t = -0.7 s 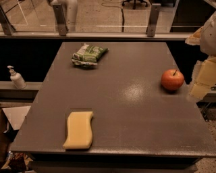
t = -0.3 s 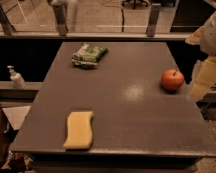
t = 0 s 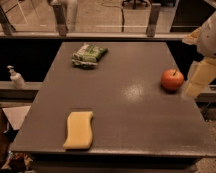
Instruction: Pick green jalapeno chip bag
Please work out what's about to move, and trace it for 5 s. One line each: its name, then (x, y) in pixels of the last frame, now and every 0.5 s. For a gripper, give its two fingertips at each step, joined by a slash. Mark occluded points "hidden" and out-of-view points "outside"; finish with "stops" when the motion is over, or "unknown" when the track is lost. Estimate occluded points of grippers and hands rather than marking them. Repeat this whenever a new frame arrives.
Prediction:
robot gripper with yellow fingers: (186, 97)/(183, 41) (163, 92)/(162, 40) (149, 87)/(152, 39) (139, 83)/(147, 38) (128, 79)/(139, 37) (115, 75)/(129, 38) (102, 71)/(119, 38) (94, 69)/(113, 41) (86, 67)/(107, 43) (79, 67)/(99, 46) (78, 64)/(94, 48)

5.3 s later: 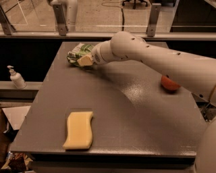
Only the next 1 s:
green jalapeno chip bag: (84, 55) (86, 50) (89, 45)
robot gripper with yellow fingers: (78, 62)/(90, 50) (83, 55)/(93, 46) (88, 48)/(95, 42)

